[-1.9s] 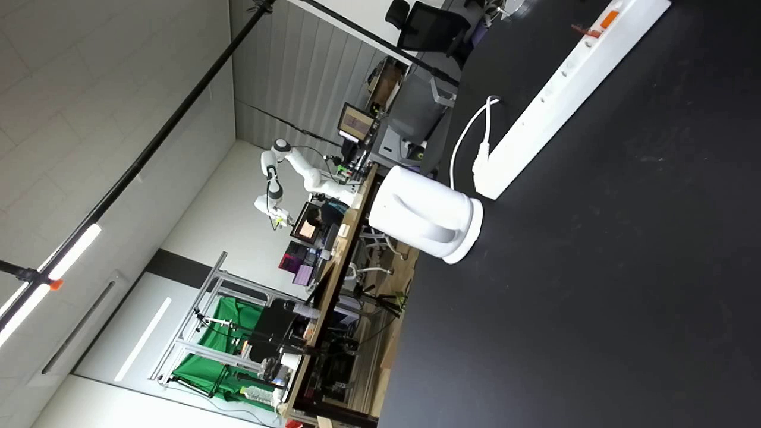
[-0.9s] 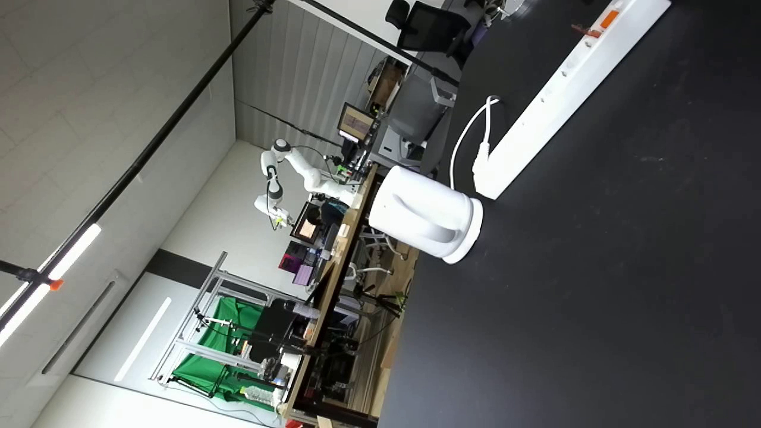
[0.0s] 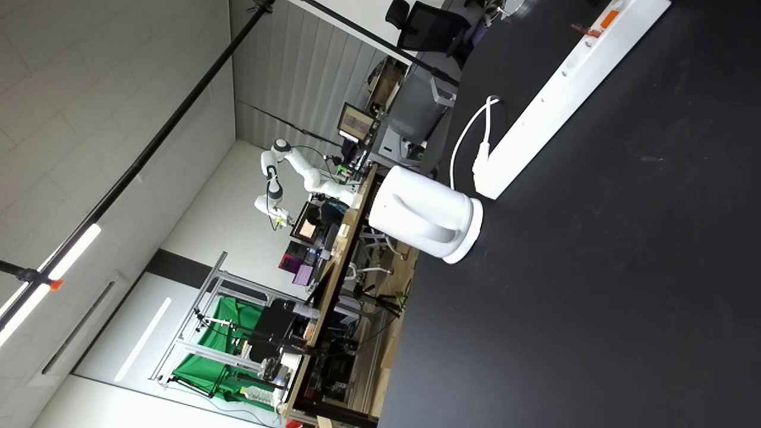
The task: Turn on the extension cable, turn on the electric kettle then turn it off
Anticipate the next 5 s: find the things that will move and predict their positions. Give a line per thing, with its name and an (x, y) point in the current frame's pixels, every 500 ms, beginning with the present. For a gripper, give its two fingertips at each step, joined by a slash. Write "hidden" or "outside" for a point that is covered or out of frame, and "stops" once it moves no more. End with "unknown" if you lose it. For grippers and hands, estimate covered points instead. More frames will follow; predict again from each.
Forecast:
black robot gripper: outside (590, 6)/(593, 2) (604, 19)/(607, 15) (608, 23)/(611, 19) (604, 17)/(608, 14) (602, 15)/(606, 11) (601, 14)/(605, 10) (601, 13)/(604, 10) (597, 20)/(601, 16) (581, 22)/(585, 19) (539, 14)/(543, 11)

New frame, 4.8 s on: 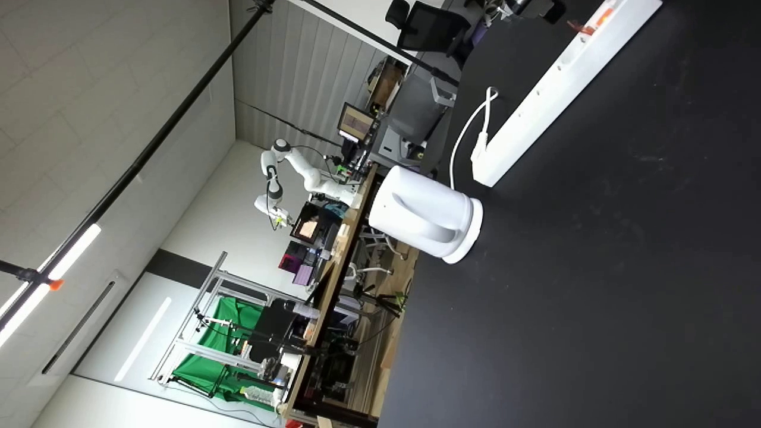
black robot gripper: (558, 18)/(561, 14) (512, 9)/(515, 5) (509, 8)/(512, 5) (504, 11)/(508, 8) (468, 37)/(471, 34) (413, 91)/(415, 88) (363, 127)/(365, 123) (351, 150)/(354, 145) (376, 127)/(378, 123) (408, 90)/(410, 86) (441, 79)/(443, 76)

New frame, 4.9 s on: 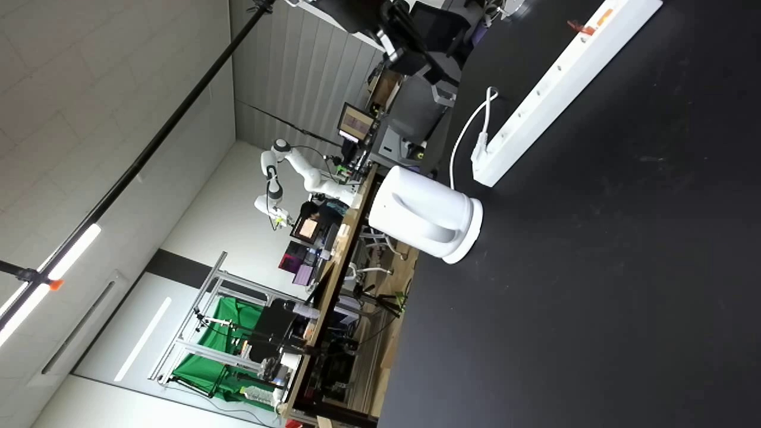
black robot gripper: (436, 80)/(439, 76) (468, 77)/(470, 74) (470, 77)/(472, 74) (470, 77)/(472, 74) (466, 79)/(468, 76) (439, 97)/(441, 93) (407, 141)/(409, 138) (380, 181)/(382, 178) (377, 202)/(379, 199) (376, 215)/(379, 211) (377, 220)/(379, 216)

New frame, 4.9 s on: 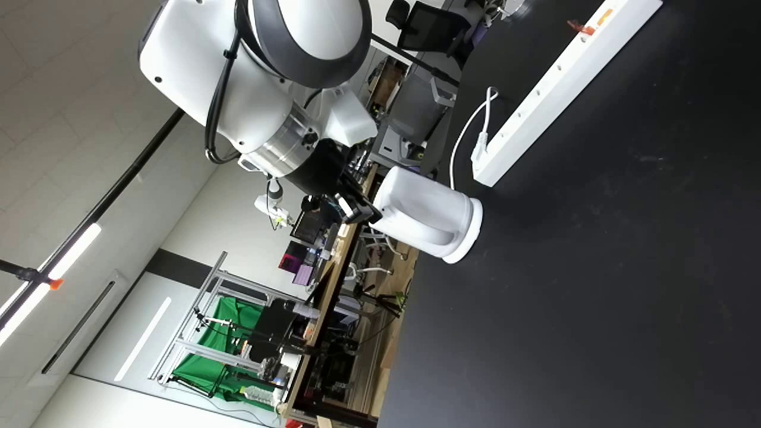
black robot gripper: (377, 220)/(379, 216) (376, 219)/(379, 215) (376, 218)/(378, 214) (373, 215)/(376, 212) (371, 212)/(373, 208) (373, 208)/(375, 204) (376, 206)/(379, 202) (378, 206)/(380, 202) (379, 206)/(381, 202) stops

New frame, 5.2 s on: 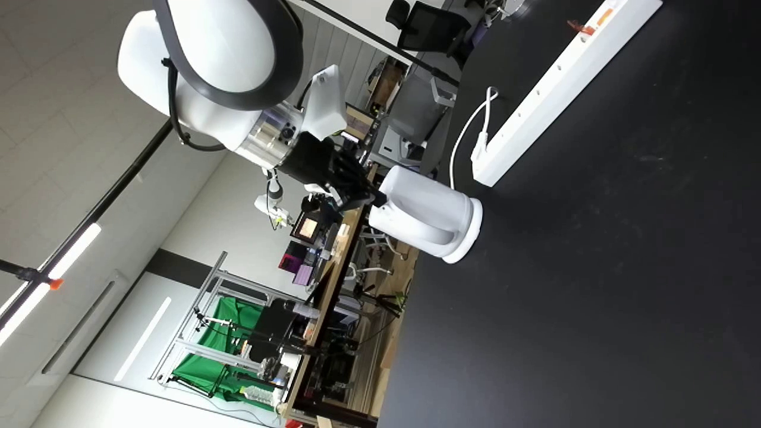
black robot gripper: (383, 203)/(385, 200) (373, 209)/(375, 205) (372, 214)/(374, 210) (377, 212)/(379, 208) (381, 212)/(383, 209) (381, 208)/(384, 205) (379, 204)/(382, 201) (358, 196)/(360, 192) (362, 176)/(364, 172) (368, 161)/(371, 158) (369, 161)/(372, 158)

